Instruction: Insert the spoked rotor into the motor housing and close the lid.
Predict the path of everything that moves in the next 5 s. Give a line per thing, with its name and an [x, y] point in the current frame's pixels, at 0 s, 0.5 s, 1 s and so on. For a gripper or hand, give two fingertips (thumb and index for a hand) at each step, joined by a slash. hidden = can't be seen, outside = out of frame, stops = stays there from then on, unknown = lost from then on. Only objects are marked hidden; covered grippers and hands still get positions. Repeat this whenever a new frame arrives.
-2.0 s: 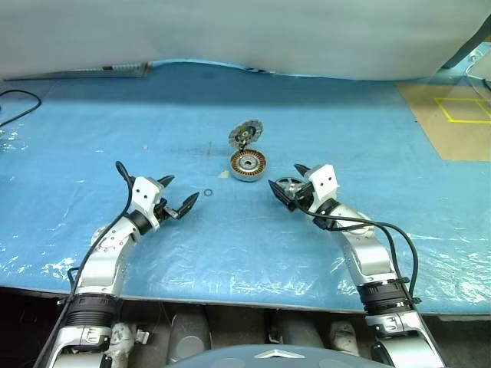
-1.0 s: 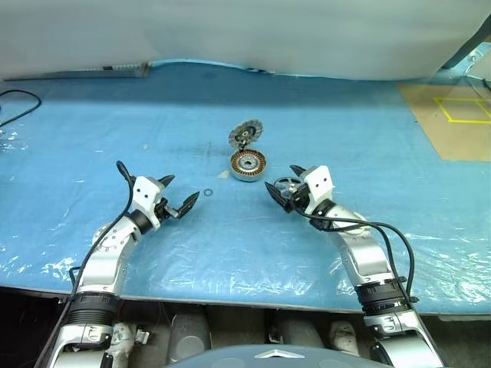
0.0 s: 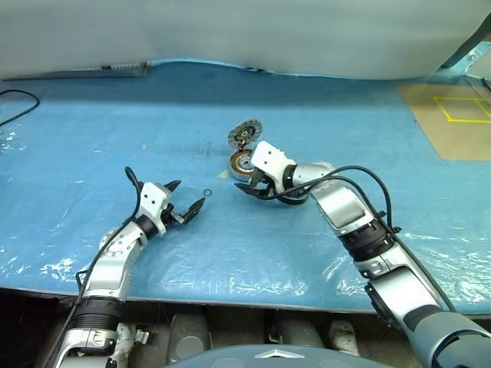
motor housing with copper coils: [248, 165] [245, 165] [243, 170] [241, 176] [245, 190] [246, 195] stops
round metal motor lid: [245, 133] [242, 133] [242, 141] [243, 151] [251, 163] stops
left gripper: [181, 181]/[206, 198] [189, 186]/[213, 204] [188, 186]/[212, 204] [187, 187]/[211, 205] [188, 186]/[212, 205] [189, 183]/[212, 202] [185, 179]/[208, 195] [202, 177]/[220, 197] [206, 178]/[218, 193] [207, 183]/[214, 191] [208, 187]/[213, 195]
right gripper: [253, 164]/[234, 184] [250, 166]/[235, 188] [248, 169]/[236, 190] [246, 173]/[237, 193] [251, 184]/[239, 207] [246, 182]/[231, 209] [262, 179]/[246, 204] [267, 179]/[251, 204] [268, 178]/[251, 204] [276, 186]/[258, 211] [285, 195]/[265, 218]
human hand: outside outside outside outside outside [483, 315]/[488, 290] [485, 331]/[479, 290] [486, 336]/[479, 292] [485, 335]/[478, 291] [486, 335]/[479, 292] [487, 337]/[481, 294]

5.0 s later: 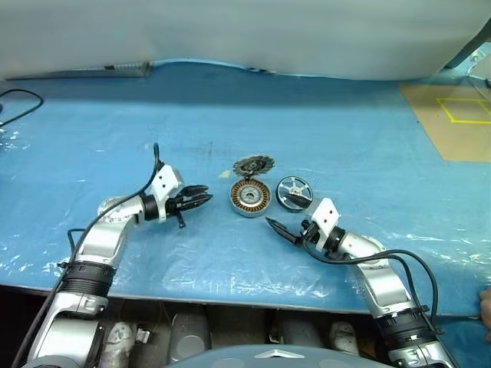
small dark washer: [209, 192] [249, 193] [255, 192] [252, 194] stops
left gripper: [208, 187]/[213, 195] [245, 186]/[249, 194] [258, 189]/[262, 193] [256, 191]/[260, 198] [259, 195]/[262, 201] [229, 194]/[231, 196] [220, 197]/[222, 199] [221, 200]/[223, 202] stops
right gripper: [285, 195]/[265, 218] [282, 195]/[263, 219] [282, 195]/[264, 219] [280, 194]/[262, 218] [279, 193]/[262, 218] [265, 181]/[263, 187] [254, 191]/[252, 194] stops

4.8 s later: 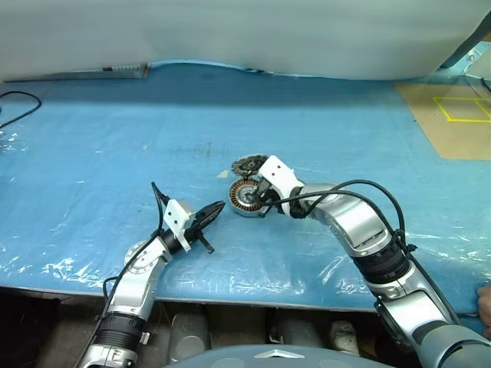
right gripper: [252, 193]/[250, 196] [250, 194]/[248, 197] [249, 194]/[246, 197] [247, 195]/[244, 198] [246, 195]/[244, 199] [248, 195]/[245, 199] [247, 194]/[244, 197] [266, 185]/[264, 189] [284, 184]/[282, 187] [288, 187]/[285, 190] [290, 188]/[288, 191]

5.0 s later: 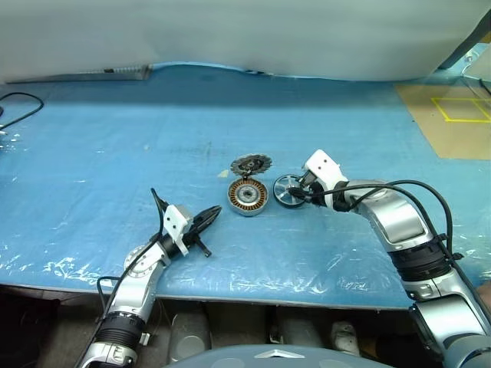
spoked rotor: [291, 191] [291, 192] [291, 193] [292, 193] [277, 190] [255, 192] [246, 189] [247, 188] [247, 190] stops
right gripper: [290, 188]/[288, 191] [293, 187]/[289, 194] [295, 186]/[289, 197] [297, 186]/[291, 199] [282, 181]/[276, 195] [258, 182]/[253, 198] [248, 181]/[243, 195] [248, 181]/[243, 194] [248, 182]/[243, 195] [251, 180]/[245, 196] [264, 176]/[256, 198]
human hand: [486, 326]/[477, 288] [487, 318]/[480, 287] [488, 311]/[482, 286] [489, 307]/[483, 286] outside [487, 322]/[478, 291] [485, 325]/[477, 290] [485, 326]/[476, 290] [485, 326]/[476, 290] [485, 326]/[477, 290] [488, 314]/[482, 290]

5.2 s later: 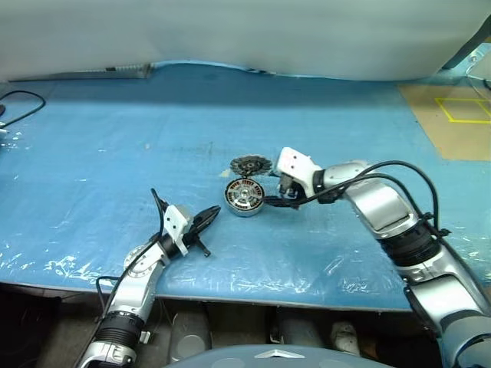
round metal motor lid: [251, 165] [245, 164] [243, 174] [241, 184] [240, 190] [242, 187] [244, 185] [245, 178] [246, 168] [246, 159] [240, 171]
right gripper: [271, 173]/[262, 199] [275, 143]/[272, 146] [263, 158]/[261, 163] [252, 173]/[249, 179] [250, 176]/[242, 190] [260, 173]/[248, 191] [270, 169]/[254, 192] [279, 170]/[263, 190] [284, 167]/[267, 184] [282, 163]/[269, 173] [258, 164]/[252, 169]
human hand: [489, 307]/[486, 290] [483, 314]/[472, 284] [484, 319]/[472, 284] [485, 323]/[473, 284] [465, 308]/[456, 272] [357, 254]/[359, 228] [249, 200]/[262, 184] [287, 201]/[299, 189] [390, 223]/[393, 213] outside outside

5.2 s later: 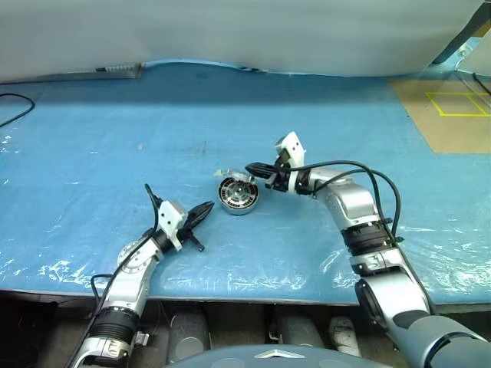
round metal motor lid: [237, 176] [238, 188] [237, 189] [237, 189] [237, 191] [237, 193] [238, 193] [239, 192] stops
left gripper: [212, 201]/[214, 203] [212, 202]/[214, 204] [212, 202]/[214, 205] [213, 203]/[215, 206] [213, 203]/[215, 206] [213, 202]/[216, 205] [213, 204]/[215, 206] [212, 196]/[215, 198] [218, 186]/[221, 189] [227, 192]/[230, 195] [229, 190]/[231, 193]
right gripper: [248, 164]/[245, 168] [244, 178]/[242, 181] [244, 175]/[232, 187] [242, 172]/[222, 191] [242, 177]/[225, 194] [240, 179]/[226, 199] [241, 178]/[227, 200] [242, 178]/[229, 200] [242, 179]/[229, 200] [244, 178]/[230, 200] [247, 177]/[232, 199]

